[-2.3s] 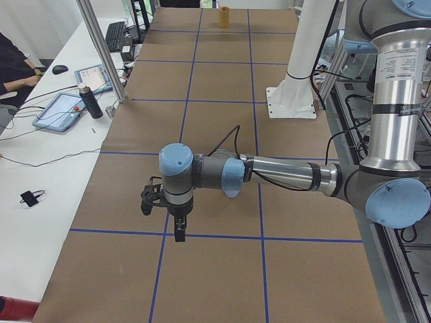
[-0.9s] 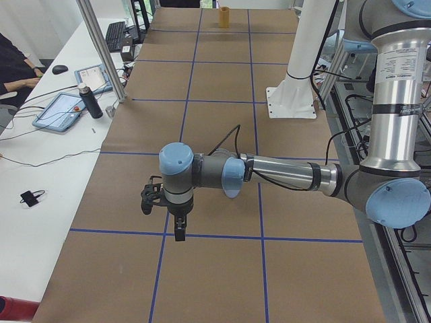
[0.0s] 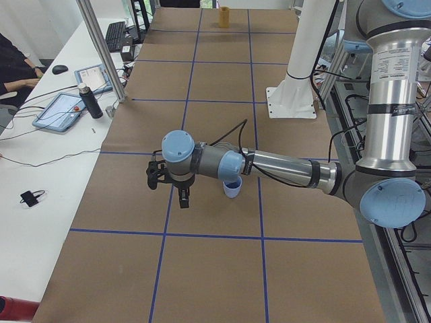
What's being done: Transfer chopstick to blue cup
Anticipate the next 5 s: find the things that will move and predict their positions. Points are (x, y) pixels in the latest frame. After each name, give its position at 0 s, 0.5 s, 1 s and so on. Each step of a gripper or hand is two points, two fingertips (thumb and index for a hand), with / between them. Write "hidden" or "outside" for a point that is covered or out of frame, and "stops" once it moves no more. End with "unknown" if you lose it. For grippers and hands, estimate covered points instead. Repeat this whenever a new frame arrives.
blue cup: (232, 187) (232, 187) (232, 187) (232, 187) (232, 187) (232, 186) (227, 177) (213, 151) (202, 125) (192, 99) (191, 90)
robot's left gripper: (185, 205)/(185, 182) (210, 200)/(210, 179) (229, 201)/(229, 181) (230, 200)/(229, 181) (230, 200)/(231, 181) (233, 198)/(233, 185) (232, 184)/(232, 183) (221, 162)/(221, 161) (193, 121)/(193, 120) (189, 94)/(189, 93) (194, 92)/(194, 92)

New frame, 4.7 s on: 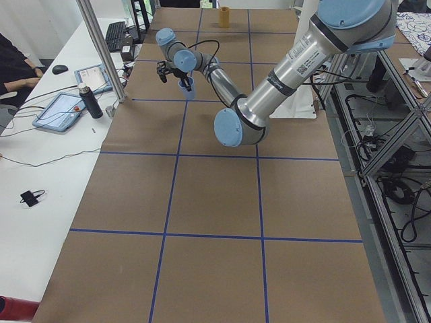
blue cup: (188, 90) (192, 91) (195, 92) stops
robot's left gripper: (190, 91)/(190, 90) (196, 93)/(196, 93) (198, 93)/(197, 93) (198, 96)/(195, 89) (195, 89)/(190, 77) (196, 89)/(191, 77) (196, 91)/(191, 80) stops
robot's right gripper: (211, 2)/outside (211, 2)/outside (211, 2)/outside (211, 2)/outside outside outside outside (227, 2)/outside (224, 2)/outside stops

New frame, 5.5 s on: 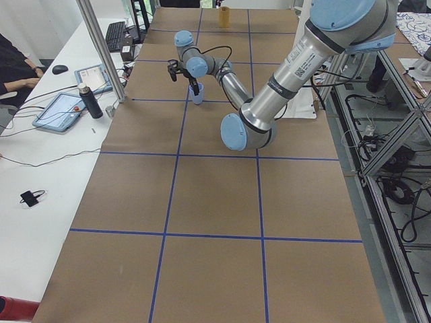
pink chopstick: (222, 11) (221, 8) hidden hidden hidden hidden hidden (176, 39) (182, 59) (189, 69) (193, 77)
hand on the left: (37, 78)/(40, 81) (37, 78)/(40, 81) (37, 78)/(40, 81) (37, 78)/(40, 81) (37, 78)/(40, 81) (37, 78)/(41, 80) (39, 75)/(42, 77) (40, 73)/(44, 75) (40, 73)/(44, 74) (53, 71)/(59, 71) (62, 70)/(69, 68)
hand on the right: (38, 73)/(43, 75) (38, 73)/(43, 75) (38, 73)/(43, 75) (38, 73)/(43, 75) (38, 73)/(43, 75) (39, 72)/(44, 73) (47, 63)/(51, 61) (54, 55)/(58, 51) (55, 53)/(60, 49) outside outside
robot's left gripper: (196, 95)/(192, 83) (197, 96)/(192, 84) (197, 96)/(192, 83) (197, 96)/(192, 84) (197, 98)/(192, 86) (187, 99)/(184, 85) (163, 125)/(165, 110) (154, 169)/(162, 152) (157, 187)/(166, 170) (156, 191)/(165, 173) (156, 192)/(164, 174)
robot's right gripper: (221, 6)/(217, 4) (219, 5)/(218, 4) outside outside outside outside (172, 2)/(172, 1) (164, 25)/(164, 25) (171, 45)/(171, 45) (180, 59)/(180, 58) (187, 68)/(186, 67)

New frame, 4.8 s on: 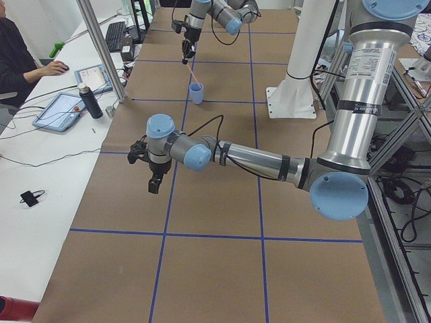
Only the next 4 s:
pink chopstick: (193, 75) (192, 80) (190, 85) stops
robot's left gripper: (156, 192)/(164, 174) (156, 192)/(164, 174) (156, 192)/(164, 174) (157, 195)/(165, 177) (163, 215)/(169, 194) (177, 235)/(183, 213) (189, 249)/(194, 225) (191, 253)/(195, 229) (189, 250)/(193, 226)
robot's right gripper: (185, 65)/(184, 64) (188, 73)/(187, 71) (187, 70)/(183, 63) (185, 38)/(181, 32) (194, 12)/(193, 7) (207, 4)/outside (213, 5)/(211, 1) stops

